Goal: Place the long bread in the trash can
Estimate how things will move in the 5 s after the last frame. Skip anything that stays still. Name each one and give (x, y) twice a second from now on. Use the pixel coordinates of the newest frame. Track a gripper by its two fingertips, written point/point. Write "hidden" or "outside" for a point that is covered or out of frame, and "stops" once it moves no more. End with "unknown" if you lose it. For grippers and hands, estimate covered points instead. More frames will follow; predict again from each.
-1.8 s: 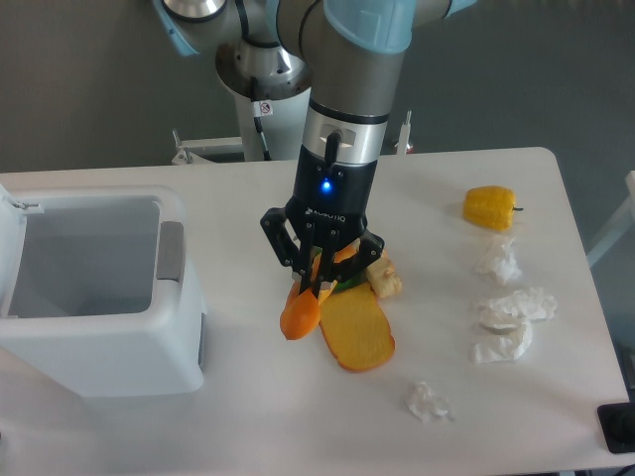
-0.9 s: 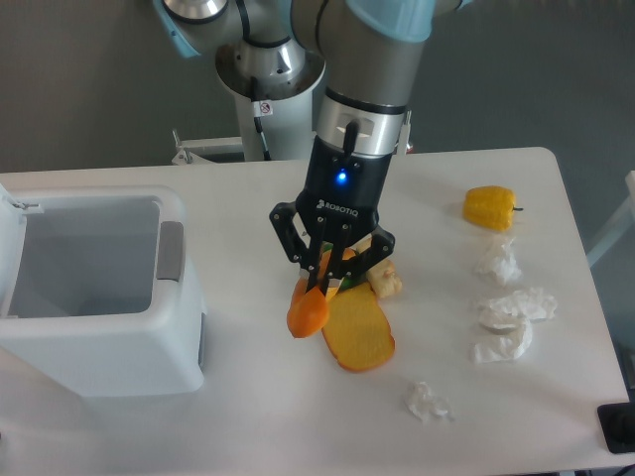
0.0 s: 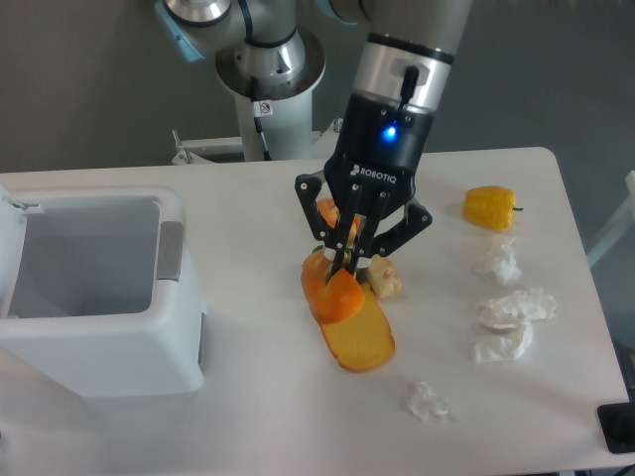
long orange bread loaf: (331, 288) (307, 259) (229, 205) (165, 188) (112, 199) (65, 212) (63, 232) (63, 245) (62, 259) (61, 268) (64, 272)
gripper: (339, 285)/(339, 285) (313, 259)/(313, 259) (243, 180)/(243, 180) (153, 168)/(153, 168) (92, 175)/(92, 175) (39, 208)/(39, 208) (42, 231)/(42, 231) (48, 242)/(48, 242) (43, 253)/(43, 253) (43, 270)/(43, 270) (50, 274)/(50, 274)

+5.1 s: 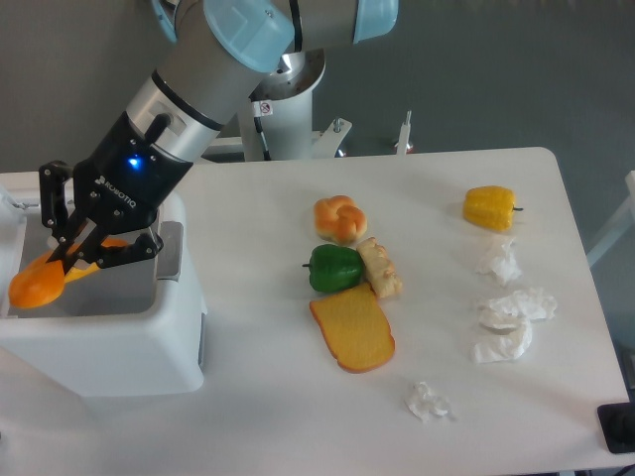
long orange bread loaf: (65, 273) (68, 275) (70, 276) (71, 278) (72, 280) (73, 283) (121, 278) (137, 277) stops
gripper: (52, 275)/(52, 275) (56, 277)/(56, 277) (57, 277)/(57, 277) (59, 282)/(56, 280) (65, 287)/(55, 280) (81, 297)/(53, 276) (90, 297)/(51, 269) (123, 303)/(56, 254) (170, 305)/(97, 257) (237, 299)/(167, 266) (277, 284)/(222, 253)

